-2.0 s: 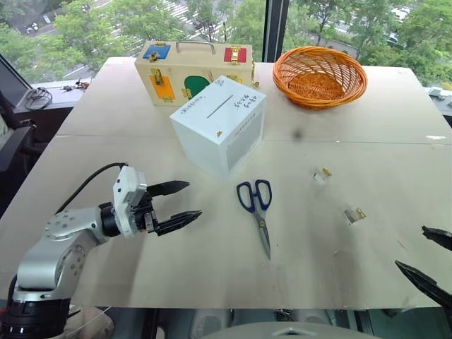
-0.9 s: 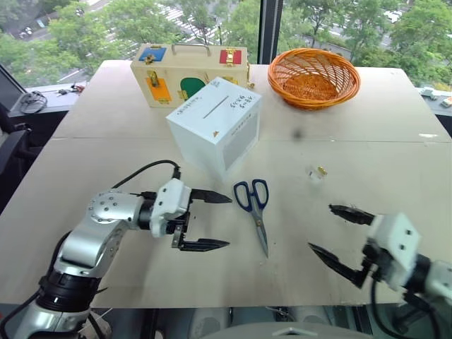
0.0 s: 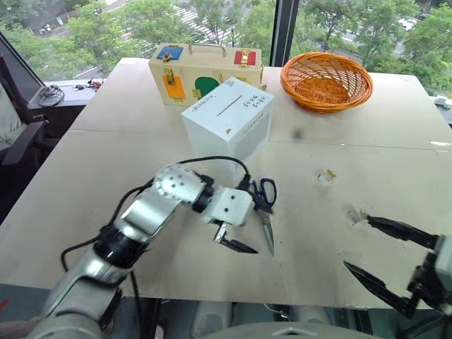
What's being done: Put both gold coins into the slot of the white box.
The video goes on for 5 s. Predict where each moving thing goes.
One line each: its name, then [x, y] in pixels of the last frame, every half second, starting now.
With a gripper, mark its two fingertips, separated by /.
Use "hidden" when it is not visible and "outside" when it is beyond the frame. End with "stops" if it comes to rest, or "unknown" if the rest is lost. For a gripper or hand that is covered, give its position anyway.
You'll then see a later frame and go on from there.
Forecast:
blue-handled scissors: [259, 214] [259, 214] [259, 214] [259, 214] [259, 214] [259, 214] [259, 214] [272, 211] [288, 207] [286, 203] [283, 199]
left gripper: [273, 213]/[258, 253] [268, 196]/[244, 225] [258, 213]/[242, 248] [269, 216]/[264, 242] [280, 220]/[286, 237] [227, 203]/[234, 216] [225, 205]/[228, 218] [264, 215]/[265, 231] [299, 223]/[299, 240] [265, 207]/[267, 233] [231, 191]/[235, 226]
right gripper: [367, 218]/[343, 261] [395, 227]/[368, 278] [348, 218]/[325, 263] [349, 222]/[325, 266] [349, 225]/[325, 268] [347, 224]/[324, 268] [362, 222]/[339, 266] [369, 215]/[346, 255] [364, 213]/[340, 251] [334, 208]/[318, 232] [303, 202]/[295, 213]

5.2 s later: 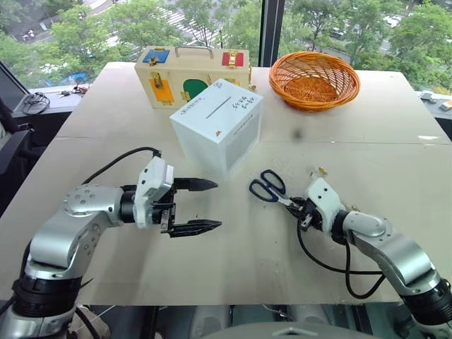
blue-handled scissors: [282, 198] [333, 200] [415, 200] [412, 216] [412, 216] [412, 216] [412, 216] [412, 216] [412, 216] [412, 216] hidden
gold coin: [361, 213] [361, 213] [361, 213] [361, 213] [361, 213] [361, 213] [361, 213] [360, 212] [359, 197] [344, 175] [318, 167]
left gripper: [218, 185]/[222, 223] [234, 181]/[238, 219] [257, 176]/[260, 215] [263, 181]/[264, 221] [266, 183]/[267, 223] [268, 182]/[270, 222] [269, 182]/[271, 223] [269, 183]/[272, 223] [272, 181]/[276, 220] [285, 169]/[289, 203] [300, 157]/[302, 177]
right gripper: [290, 200]/[286, 206] [340, 204]/[336, 209] [422, 206]/[417, 210] [416, 217]/[394, 224] [375, 201]/[357, 211] [370, 206]/[356, 215] [367, 208]/[355, 216] [363, 210]/[357, 215] [361, 197]/[358, 200] [346, 174]/[343, 178] [320, 165]/[316, 170]

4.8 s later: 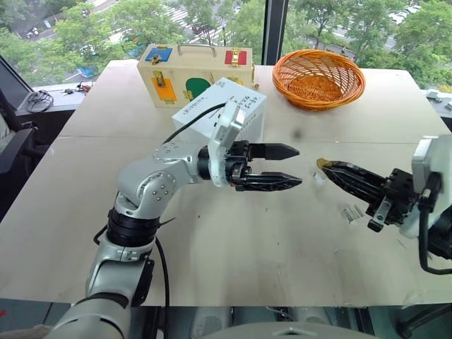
gold coin: [323, 164] [309, 172] [303, 176] [300, 182] [293, 175] [265, 120] [219, 73] [221, 100] hidden hidden hidden
left gripper: [299, 153]/[302, 181] [302, 162]/[302, 172] [302, 166]/[302, 179] [298, 177]/[297, 182] [291, 171]/[290, 176] [261, 118]/[260, 121] [218, 70]/[217, 73] [222, 96]/[221, 99] [236, 76]/[235, 79] [258, 116]/[267, 143] [252, 159]/[259, 190]
right gripper: [325, 162]/[322, 167] [311, 169]/[308, 175] [305, 174]/[302, 179] [303, 179]/[299, 184] [306, 178]/[299, 191] [336, 152]/[315, 192] [357, 122]/[335, 171] [348, 127]/[327, 174] [350, 131]/[325, 168] [343, 145]/[316, 166] [335, 159]/[319, 171]

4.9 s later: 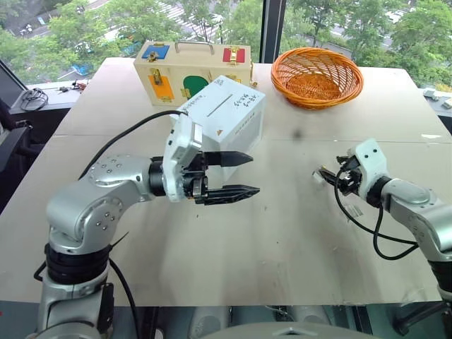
gold coin: [323, 170] [323, 170] [323, 170] [312, 142] [299, 145] [292, 150] [292, 150] [266, 107] [243, 103] [220, 99] hidden
clear plastic coin stand: [321, 177] [321, 177] [318, 175] [288, 188] [276, 191] [276, 191] [276, 191] [280, 192] stops
left gripper: [253, 159]/[260, 190] [250, 159]/[258, 190] [249, 158]/[256, 189] [258, 140]/[267, 164] [282, 138]/[285, 146] [288, 145]/[288, 152] [289, 148]/[289, 151] [260, 107]/[259, 109] [240, 102]/[239, 105] [220, 97]/[220, 100] [228, 100]/[227, 103]
right gripper: [337, 158]/[319, 170] [328, 165]/[318, 172] [325, 167]/[323, 172] [316, 138]/[314, 143] [304, 139]/[301, 146] [297, 144]/[295, 151] [297, 144]/[294, 151] [343, 143]/[323, 179] [361, 135]/[339, 178] [379, 126]/[355, 176] [375, 131]/[351, 178]

